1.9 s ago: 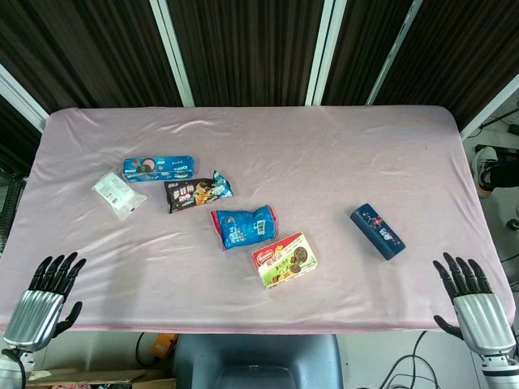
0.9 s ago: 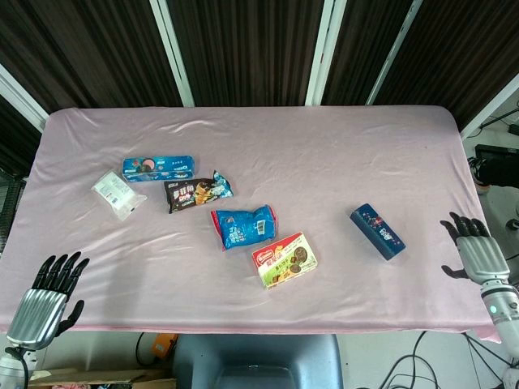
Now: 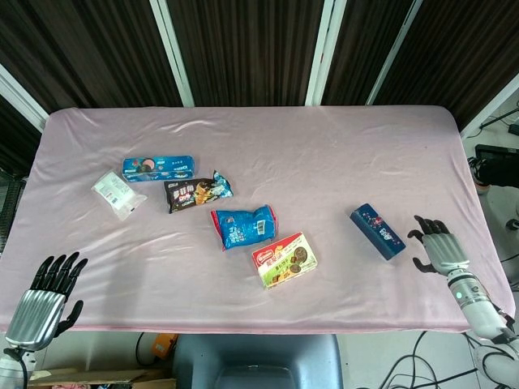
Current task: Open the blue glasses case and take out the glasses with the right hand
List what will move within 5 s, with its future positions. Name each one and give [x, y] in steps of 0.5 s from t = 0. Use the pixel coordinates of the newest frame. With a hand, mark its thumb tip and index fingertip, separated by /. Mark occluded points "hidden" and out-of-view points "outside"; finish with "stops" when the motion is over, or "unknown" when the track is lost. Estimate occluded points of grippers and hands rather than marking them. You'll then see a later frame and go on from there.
blue glasses case: [378, 232] [362, 233] [353, 231] [352, 230] [352, 230] [352, 230] [346, 226] stops
right robot hand: [414, 259]/[408, 236] [383, 263]/[375, 241] [363, 250]/[357, 232] [362, 241]/[354, 218] [372, 238]/[362, 219] [366, 237]/[352, 215] [354, 235]/[339, 209] [357, 234]/[344, 207] [362, 232]/[353, 207] [359, 227]/[351, 204] [359, 226]/[350, 204]

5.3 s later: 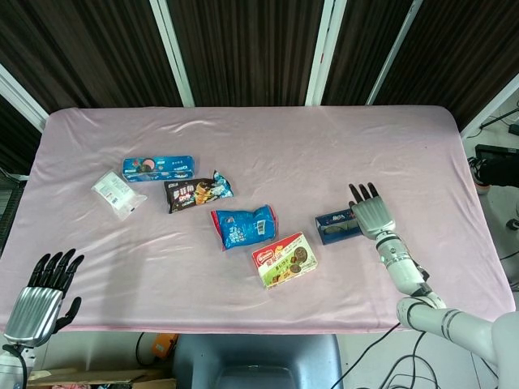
blue glasses case: [344, 224] [346, 228] [347, 224] [346, 224] [344, 226] [333, 239] [335, 260] [352, 267] [363, 263] [367, 259] [367, 259]
wire-frame glasses: [344, 228] [344, 237] [344, 237] [344, 237] [343, 238] [341, 249] [347, 261] [358, 258] [363, 251] stops
red and green biscuit box: [285, 260] [285, 260] [285, 260] [285, 260] [285, 260] [279, 274] [273, 289] stops
right robot hand: [359, 225]/[350, 204] [362, 216]/[353, 197] [363, 219]/[356, 196] [349, 254]/[334, 226] [339, 261]/[324, 234] [348, 287]/[329, 260] [374, 304]/[354, 279] [394, 288]/[378, 264] [390, 262]/[378, 240] [374, 243]/[364, 222] [364, 244]/[355, 226]

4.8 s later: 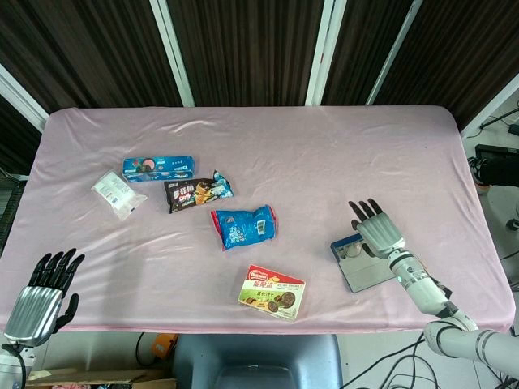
blue glasses case: [367, 259] [367, 259] [367, 261] [362, 256] [353, 249] [347, 244] [357, 228] [370, 215] stops
wire-frame glasses: [362, 247] [362, 247] [362, 249] [359, 243] [351, 240] [343, 255] [345, 272] stops
right robot hand: [363, 245]/[354, 226] [365, 242]/[356, 225] [365, 242]/[356, 225] [361, 237]/[353, 220] [353, 233]/[344, 215] [347, 233]/[338, 214] [359, 216]/[353, 196] [366, 212]/[360, 186] [350, 252]/[339, 228] [355, 275]/[344, 258] [350, 274]/[341, 260]

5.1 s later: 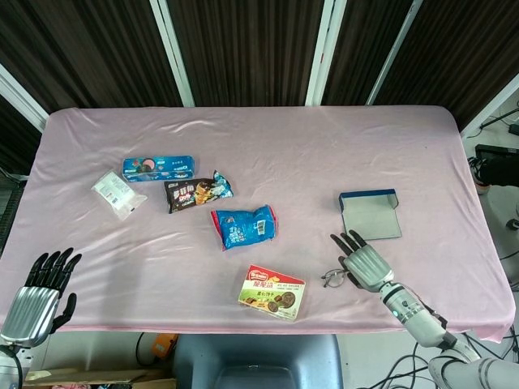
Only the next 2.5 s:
wire-frame glasses: [346, 274] [348, 276] [328, 257] [289, 248] [281, 248] [281, 248]
right robot hand: [349, 274]/[341, 260] [347, 273]/[340, 261] [328, 254]/[322, 241] [289, 247]/[281, 231] [305, 255]/[292, 228] [388, 274]/[375, 230]

